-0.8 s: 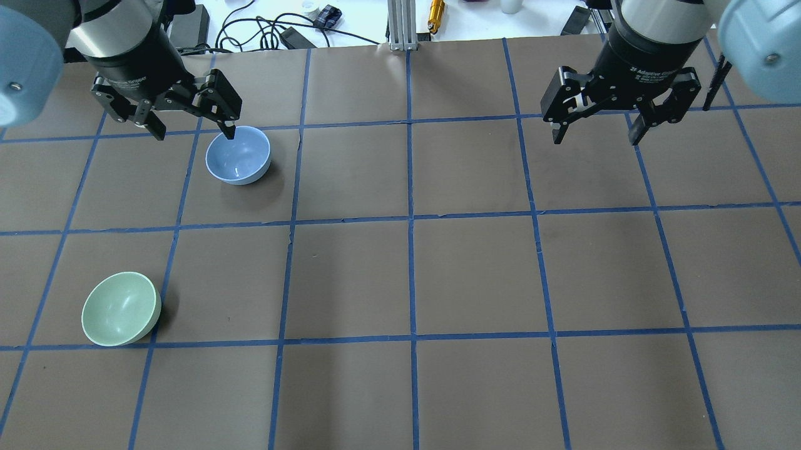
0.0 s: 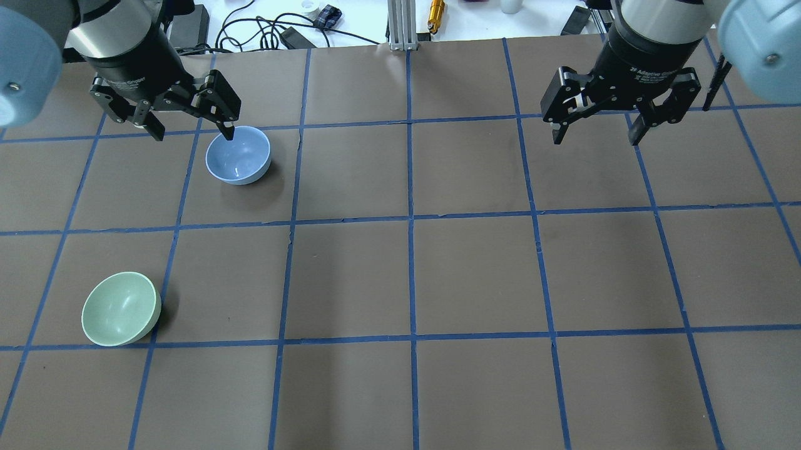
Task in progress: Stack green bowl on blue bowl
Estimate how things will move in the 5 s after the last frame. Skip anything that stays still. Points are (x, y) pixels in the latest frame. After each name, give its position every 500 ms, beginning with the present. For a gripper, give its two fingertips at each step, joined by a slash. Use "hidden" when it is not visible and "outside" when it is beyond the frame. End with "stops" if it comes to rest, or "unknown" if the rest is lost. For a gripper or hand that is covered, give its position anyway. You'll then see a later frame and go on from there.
green bowl: (121, 309) (121, 309) (121, 309) (121, 309) (121, 309) (122, 309) (124, 309) (126, 307) (123, 279) (120, 255) (162, 189)
robot's left gripper: (162, 143)/(227, 140) (158, 149)/(221, 149) (110, 169)/(169, 173) (55, 221)/(107, 222) (58, 278)/(105, 274) (76, 306)/(122, 301) (79, 317)/(121, 312) (100, 318)/(112, 318) (94, 304)/(96, 304) (106, 247)/(108, 247) (147, 176)/(149, 176)

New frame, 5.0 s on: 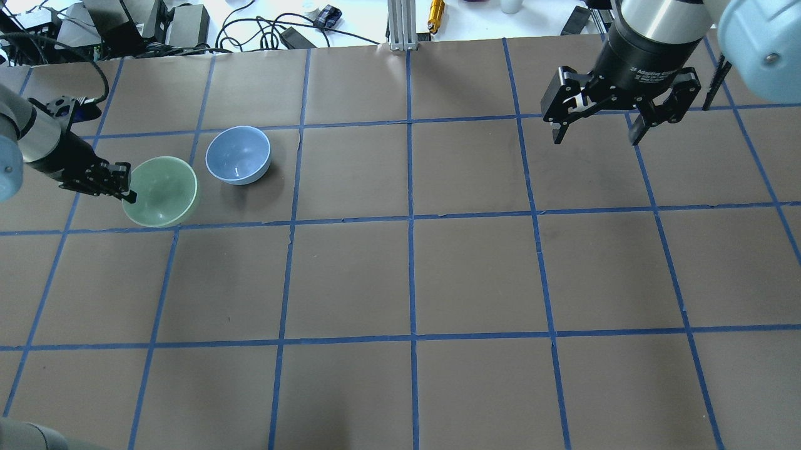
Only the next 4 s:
green bowl: (160, 191) (210, 135) (220, 136) (226, 144) (230, 149) stops
robot's left gripper: (146, 178)/(147, 178) (181, 139)/(183, 139) (199, 142)/(200, 142) (196, 152)/(198, 152) (185, 155)/(204, 150) (179, 134)/(222, 128) (185, 125)/(241, 118) (188, 138)/(250, 133) (181, 145)/(245, 140)

